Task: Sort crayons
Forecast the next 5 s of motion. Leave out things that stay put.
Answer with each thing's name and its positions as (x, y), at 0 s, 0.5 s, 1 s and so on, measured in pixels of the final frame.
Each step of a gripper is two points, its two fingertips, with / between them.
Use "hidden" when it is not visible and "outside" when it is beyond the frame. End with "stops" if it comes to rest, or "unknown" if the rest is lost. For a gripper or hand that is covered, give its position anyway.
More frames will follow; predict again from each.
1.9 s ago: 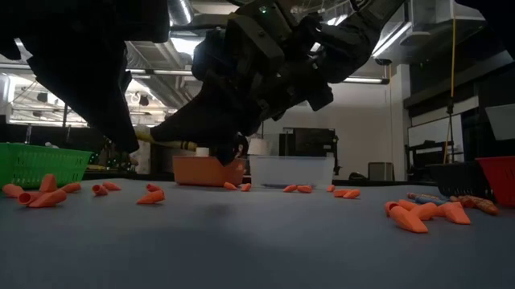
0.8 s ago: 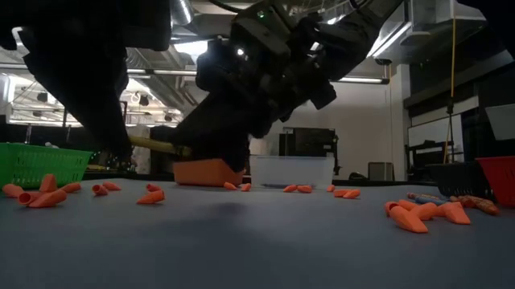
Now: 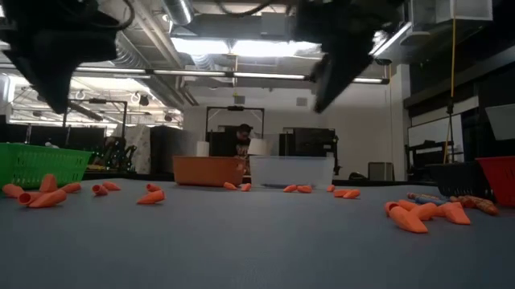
black crayon: (431, 199) (431, 199) (431, 199) (431, 199) (431, 199) (443, 203) (445, 204) (452, 195) (452, 156) (462, 130) (481, 126)
blue crayon: (435, 201) (435, 201) (435, 201) (435, 201) (435, 201) (451, 201) (453, 201) stops
red-orange crayon: (443, 198) (443, 198) (443, 198) (443, 198) (443, 198) (416, 198) (411, 198) stops
orange crayon: (472, 203) (472, 203) (472, 203) (472, 203) (472, 203) (482, 205) (485, 205) stops
robot's left gripper: (58, 110)/(59, 111) (27, 115)/(29, 116) (19, 126)/(28, 132) (23, 133)/(33, 139) (24, 135)/(34, 140) (25, 136)/(35, 142) (26, 137)/(35, 142) (27, 137)/(36, 142) (32, 138)/(42, 143) (88, 136)/(97, 138) (162, 109)/(171, 106)
robot's right gripper: (321, 104)/(316, 110) (397, 122)/(391, 128) (400, 130)/(398, 137) (409, 168)/(413, 172) (430, 197)/(435, 198) (417, 199)/(422, 201) (414, 208)/(418, 208) (415, 208)/(416, 208) (409, 167)/(409, 167) (431, 122)/(431, 123) (456, 129)/(456, 129)

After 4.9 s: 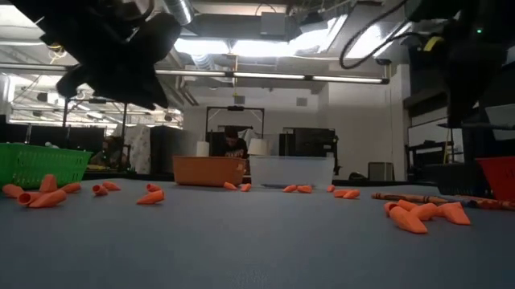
red-orange crayon: (411, 198) (411, 198) (411, 198) (411, 198) (409, 198) (408, 198) (405, 191) (402, 182) (399, 173) (458, 125) hidden
robot's left gripper: (157, 110)/(166, 107) (176, 105)/(184, 103) (198, 99)/(207, 96) (207, 97)/(215, 94) stops
robot's right gripper: (452, 127)/(452, 128) (452, 129)/(451, 128) (445, 128)/(441, 127) (378, 96)/(377, 102) (378, 150)/(379, 153) (379, 183)/(379, 184) (385, 204)/(385, 202) (385, 204)/(385, 204) (377, 176)/(377, 176) (432, 120)/(430, 121) outside

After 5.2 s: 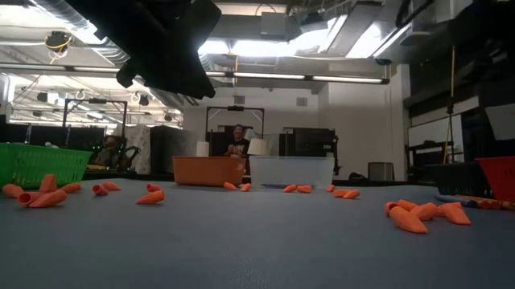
blue crayon: (457, 201) (457, 201) (457, 201) (457, 201) (457, 201) (456, 201) (446, 201) (433, 201) (418, 200) (401, 197) (375, 193)
orange eraser cap: (342, 193) (342, 193) (342, 193) (342, 193) (342, 193) (342, 193) (342, 193) (342, 193) (342, 193) (340, 193) (326, 192)
orange eraser cap: (352, 194) (352, 194) (352, 194) (352, 194) (352, 194) (352, 194) (352, 194) (352, 194) (352, 194) (348, 193) (334, 191)
robot's left gripper: (207, 98)/(214, 95) (207, 97)/(214, 94) (212, 99)/(219, 99) (216, 112)/(223, 112) (217, 111)/(224, 111) stops
robot's right gripper: outside outside (502, 99)/(491, 109) (412, 136)/(418, 141) (440, 172)/(446, 173) (457, 197)/(462, 195) (444, 199)/(449, 199) (423, 200)/(427, 201) (405, 199)/(407, 200) (388, 197)/(389, 197) (347, 169)/(347, 169)

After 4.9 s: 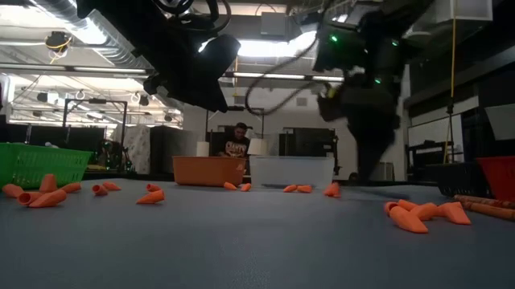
blue crayon: (377, 191) (367, 201) (359, 206) (359, 206) (359, 206) (360, 206) (359, 203) (347, 180) (319, 132) hidden hidden
orange eraser cap: (330, 191) (314, 193) (313, 193) (313, 193) hidden hidden hidden (313, 193) stops
robot's left gripper: (220, 111)/(227, 110) (221, 110)/(228, 109) (278, 94)/(284, 88) (326, 121)/(330, 115) (372, 163)/(377, 160) (348, 208)/(352, 209) (343, 216)/(344, 216) (341, 171)/(342, 171) (310, 127)/(311, 127) (287, 134)/(288, 134) (281, 136)/(286, 135)
robot's right gripper: (363, 181)/(363, 181) (306, 133)/(306, 133) (341, 141)/(341, 141) (360, 125)/(360, 125) (366, 122)/(366, 122) (369, 123)/(369, 123) (381, 99)/(381, 99) (414, 69)/(414, 69) (464, 66)/(463, 66) (453, 66)/(453, 66) (457, 76)/(432, 87)

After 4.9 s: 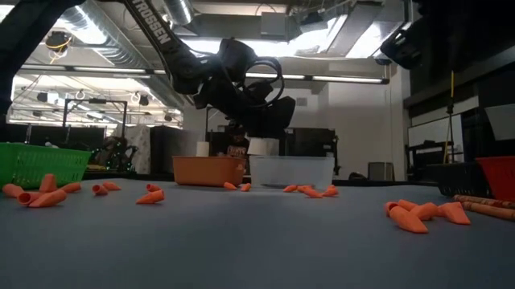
orange crayon: (492, 210) (492, 210) (492, 210) (477, 209) (462, 208) (449, 207) (439, 207) (428, 206) stops
orange eraser cap: (447, 210) (447, 210) (447, 210) (438, 208) (429, 207) (419, 206) (405, 206) (391, 206) stops
robot's left gripper: (281, 136)/(285, 135) (281, 136)/(287, 135) (283, 136)/(289, 135) (283, 136)/(289, 135) (283, 136)/(289, 135) (286, 128)/(292, 127) (267, 86)/(271, 85) (244, 63)/(248, 61) (245, 60)/(248, 57) (240, 32)/(241, 24) (229, 4)/outside
robot's right gripper: (453, 69)/(435, 78) (498, 108)/(457, 120) (513, 187)/(470, 191) (488, 210)/(451, 208) (467, 209)/(462, 208) (467, 208)/(463, 208) (429, 165)/(428, 165) (397, 141)/(396, 141) (421, 137)/(397, 140) (433, 145)/(402, 149) (443, 209)/(412, 206)

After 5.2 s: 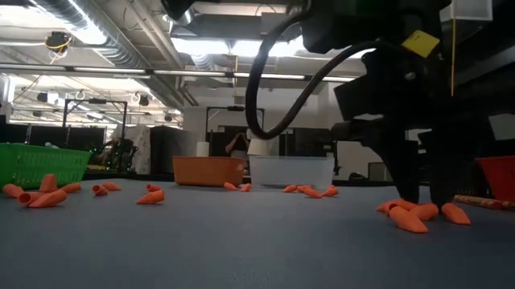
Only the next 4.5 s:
orange crayon: (426, 206) (423, 206) (383, 181) (302, 142) (252, 139) (211, 136) hidden hidden hidden hidden
robot's left gripper: outside outside outside outside outside (216, 7)/(221, 5) (215, 18)/(220, 17) (215, 18)/(220, 17) (225, 18)/(229, 15) (231, 7)/(232, 1)
robot's right gripper: (443, 217)/(417, 214) (433, 217)/(431, 217) (391, 180)/(388, 179) (288, 140)/(286, 139) (218, 114)/(218, 113) (211, 137)/(211, 136) (217, 151)/(218, 147) (238, 143)/(236, 138) (330, 128)/(323, 126) (380, 121)/(372, 122)

